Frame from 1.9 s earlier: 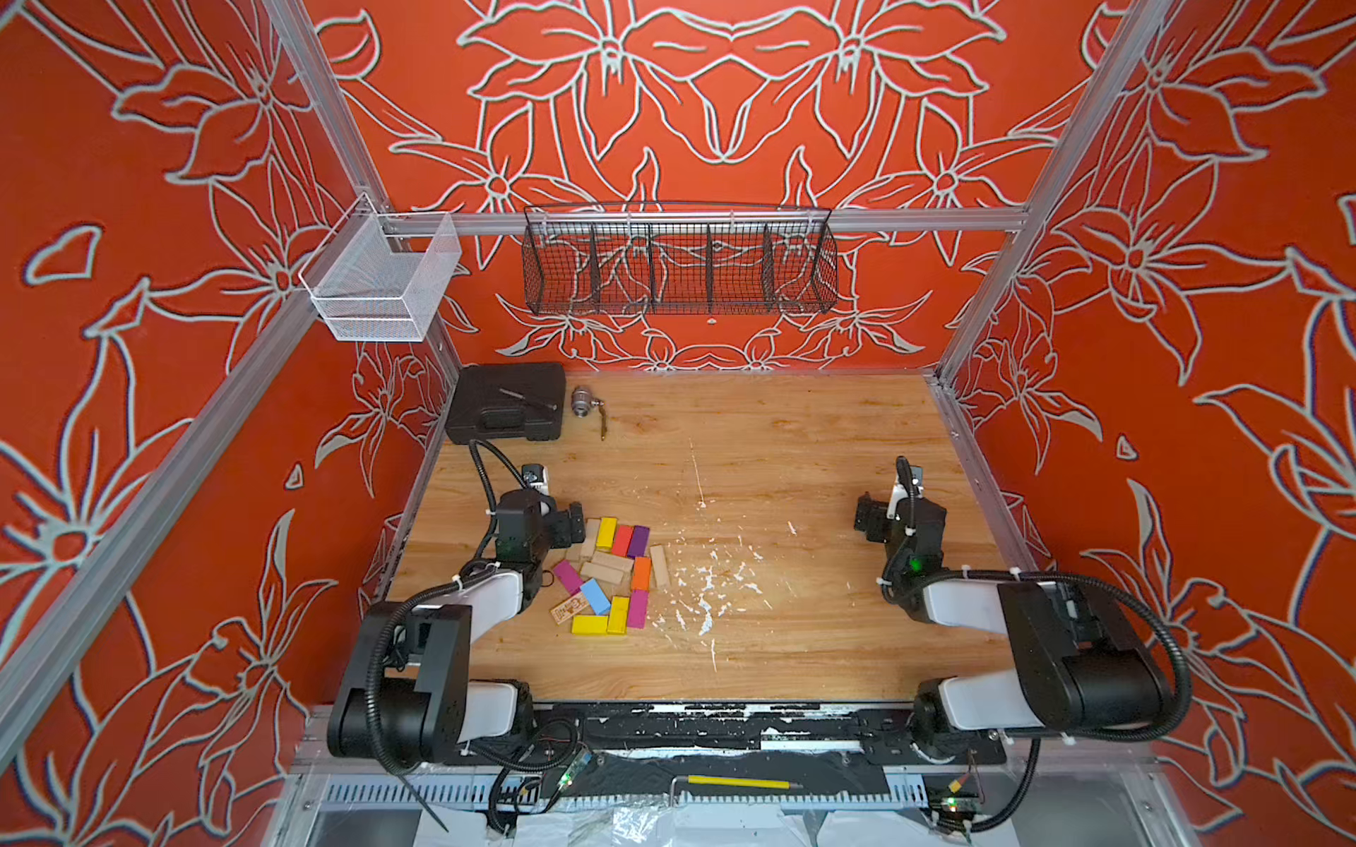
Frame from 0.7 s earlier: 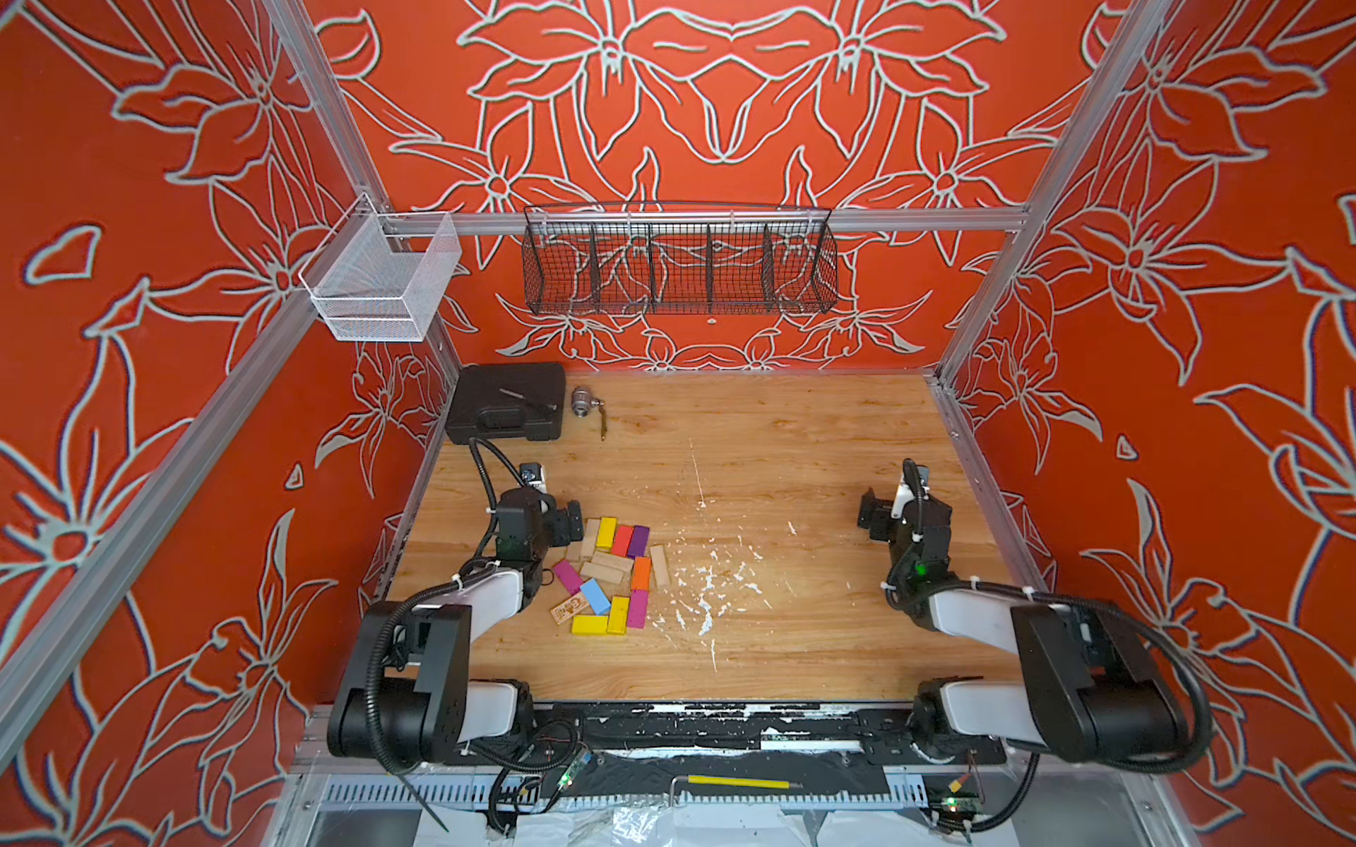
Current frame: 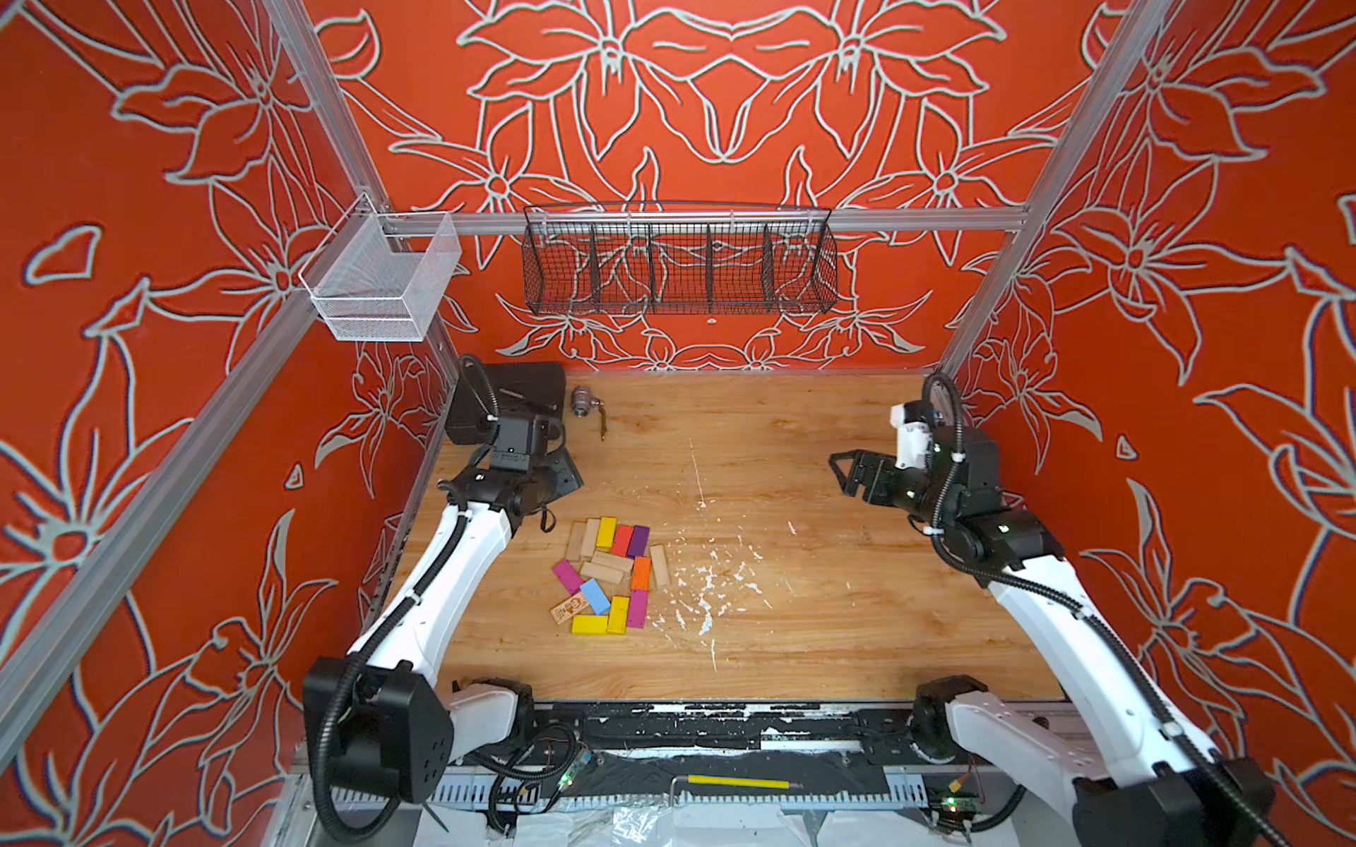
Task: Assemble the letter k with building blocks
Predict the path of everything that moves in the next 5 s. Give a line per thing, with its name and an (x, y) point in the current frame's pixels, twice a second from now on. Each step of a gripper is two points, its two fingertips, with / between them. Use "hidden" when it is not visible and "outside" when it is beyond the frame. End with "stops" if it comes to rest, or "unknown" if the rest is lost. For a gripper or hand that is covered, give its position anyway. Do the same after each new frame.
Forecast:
plain wooden block: (574, 544) (574, 544) (574, 544) (574, 544) (572, 542) (572, 534) (616, 479) (672, 455) (687, 462) stops
left gripper: (557, 472)/(581, 483) (553, 540)/(587, 534) (555, 542)/(587, 536) (558, 541)/(586, 536) (562, 536)/(584, 534) (563, 528)/(583, 527) (606, 476)/(626, 476) (662, 451)/(682, 451) (679, 458)/(698, 458) stops
right gripper: (831, 457)/(845, 491) (744, 523)/(775, 546) (697, 542)/(733, 563) (700, 533)/(733, 556) (704, 530)/(735, 554) (715, 523)/(743, 550) (728, 517)/(751, 547) (737, 516)/(757, 548) stops

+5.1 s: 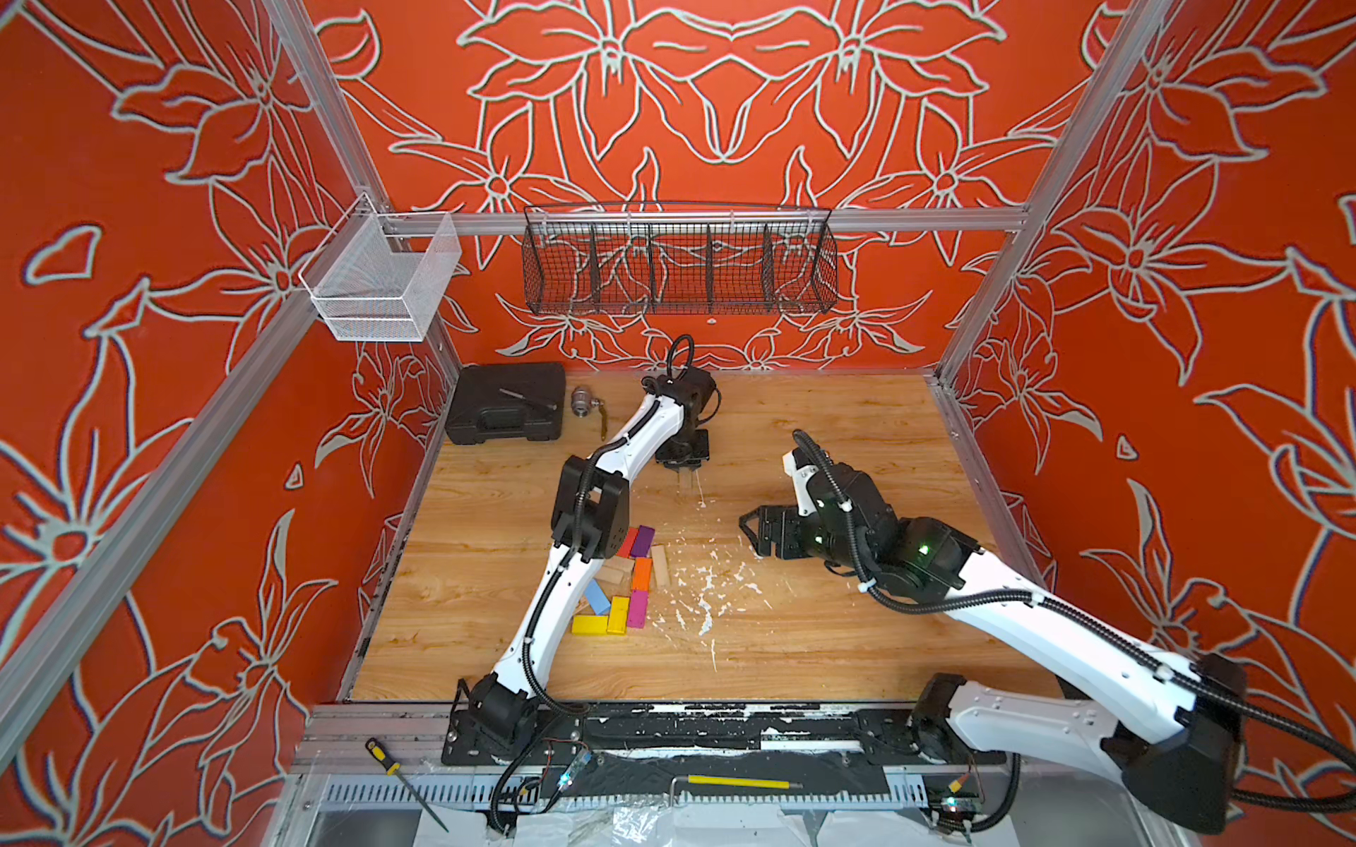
plain wooden block: (659, 567) (659, 567) (659, 567) (659, 567) (659, 567) (659, 567) (659, 567) (661, 562) (668, 526) (685, 507) (688, 505)
left gripper: (678, 466)/(697, 466) (674, 468)/(701, 468) (654, 464)/(667, 484) (634, 459)/(634, 500) (602, 567)/(583, 614) (608, 584)/(576, 633) (608, 584)/(576, 633) (610, 583)/(578, 633) (615, 581)/(584, 630) stops
right gripper: (739, 521)/(759, 555) (744, 521)/(763, 555) (716, 525)/(733, 552) (689, 529)/(703, 548) (650, 553)/(663, 572) (648, 565)/(672, 574) (648, 567)/(670, 570) (650, 562)/(671, 563) (657, 526)/(678, 526) (674, 508)/(695, 508) (677, 507)/(699, 507)

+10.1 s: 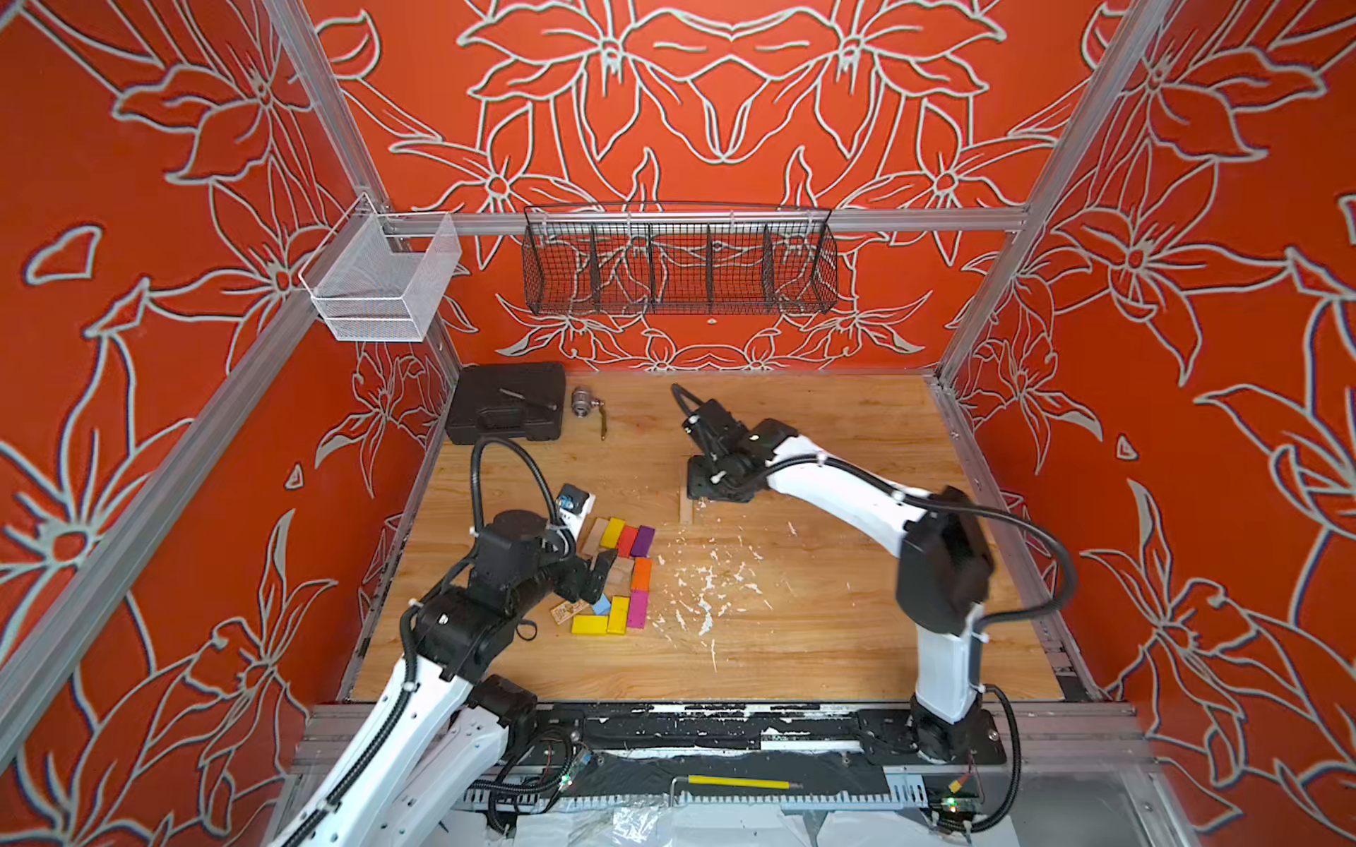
left gripper: (612, 553)/(595, 599) (593, 513)/(598, 539) (565, 532)/(597, 528) (573, 534)/(604, 529) (578, 534)/(604, 529) (578, 533)/(604, 529) (575, 533)/(604, 530) (576, 539)/(605, 540) (576, 536)/(601, 538) (578, 532)/(600, 534) (583, 517)/(604, 519)
right gripper: (686, 485)/(703, 500) (753, 476)/(771, 512) (764, 504)/(796, 550) (752, 515)/(786, 557) stops

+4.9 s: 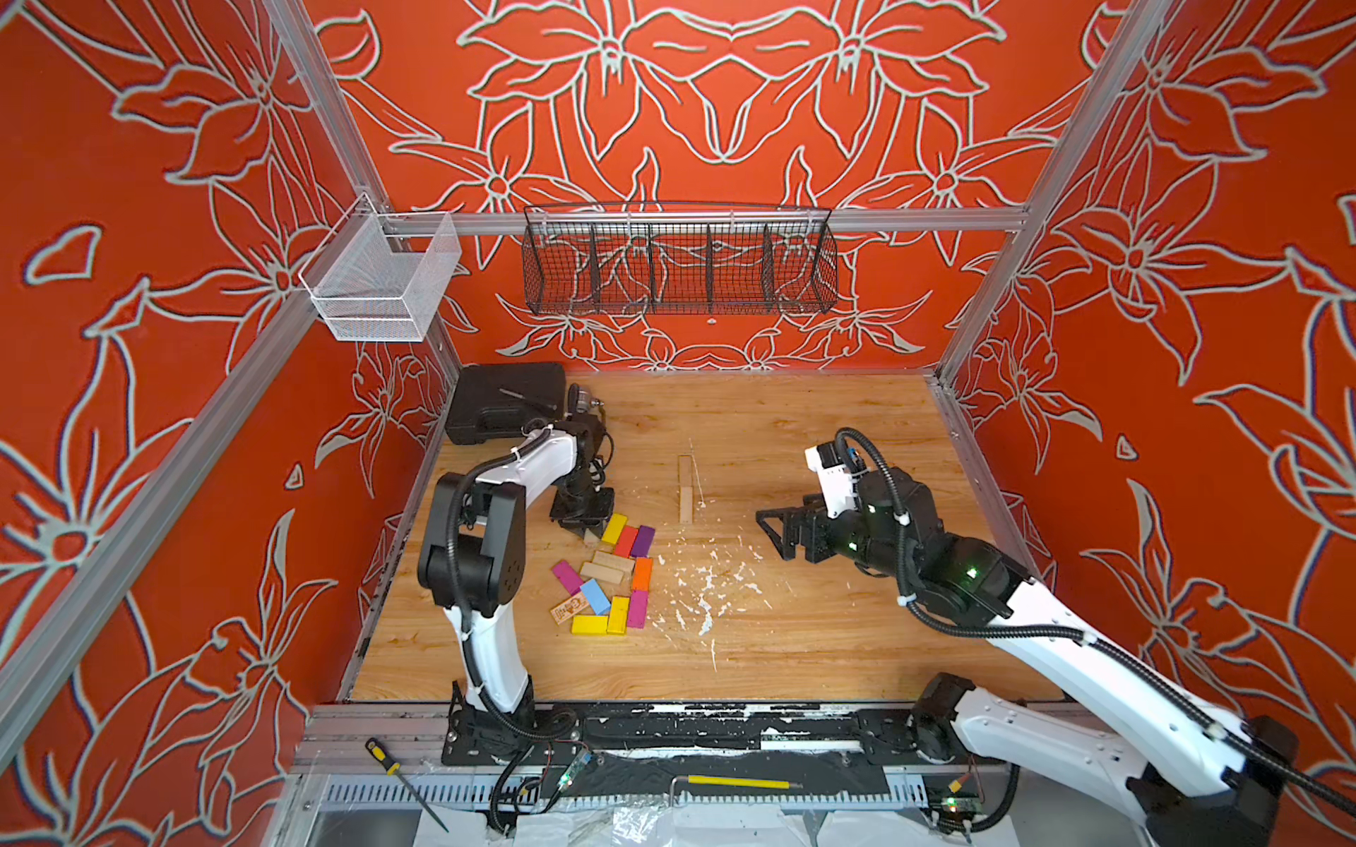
plain wooden block: (589, 527) (622, 526) (675, 547) (682, 552) (682, 553) (682, 548) stops
left gripper: (581, 525)/(602, 527) (613, 523)/(634, 524) (666, 547)/(687, 547) (674, 552)/(693, 552) (674, 551)/(693, 551) (674, 544)/(695, 544) stops

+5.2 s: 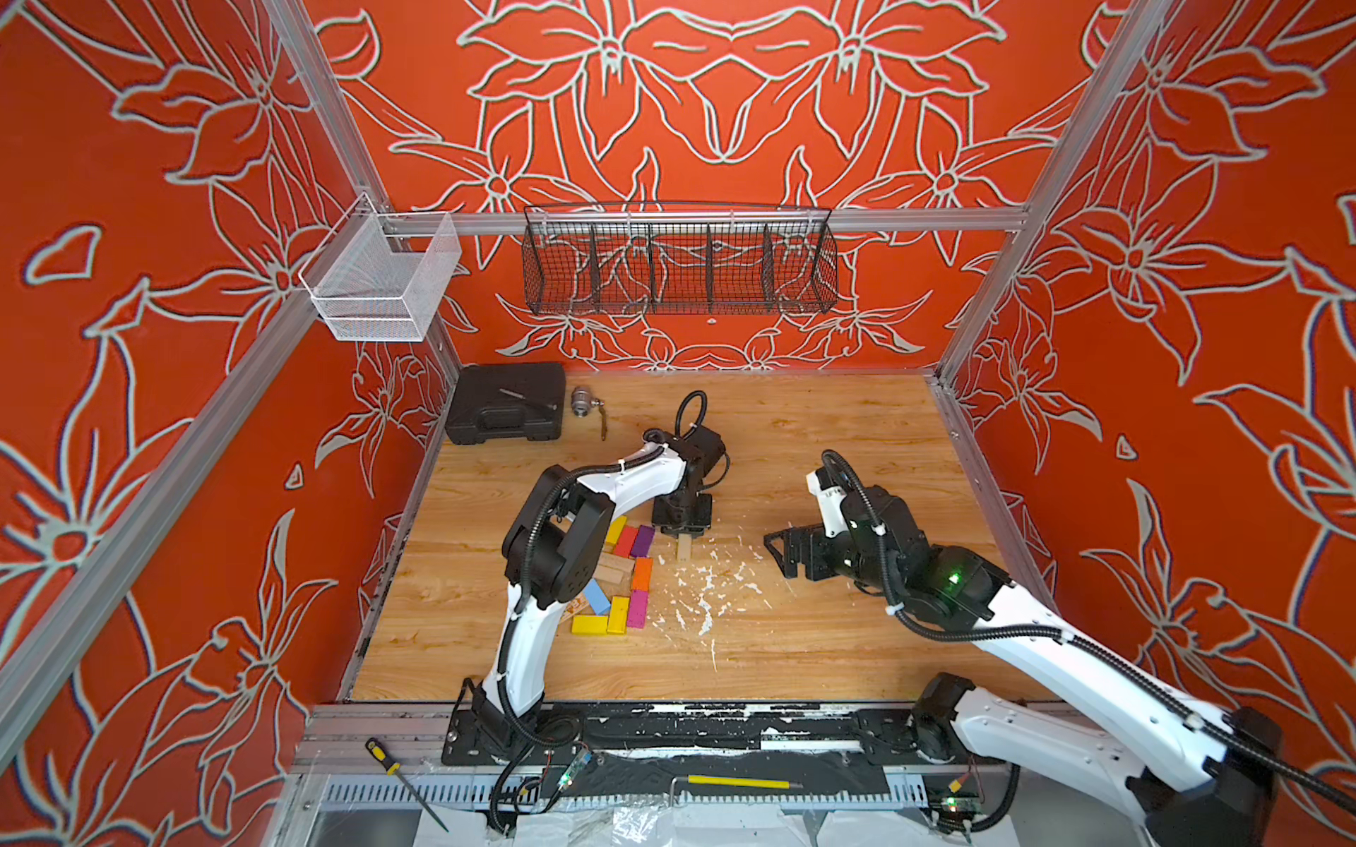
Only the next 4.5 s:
yellow block: (612, 529) (612, 529) (612, 529) (612, 529) (612, 529) (612, 529) (609, 529) (608, 529) (684, 484) (717, 484)
left gripper: (674, 534)/(695, 534) (670, 531)/(699, 531) (617, 511)/(648, 509) (578, 513)/(608, 511) (594, 515)/(624, 513) (599, 520)/(627, 518) (600, 521)/(623, 520) (600, 521)/(621, 521) (676, 477)/(697, 480) (710, 478)/(730, 485)
right gripper: (765, 538)/(786, 576) (765, 538)/(786, 576) (760, 541)/(783, 578) (738, 554)/(768, 586) (732, 561)/(763, 592) (735, 558)/(765, 589) (738, 552)/(767, 585) (748, 540)/(772, 576) (781, 529)/(799, 570) (805, 531)/(820, 575)

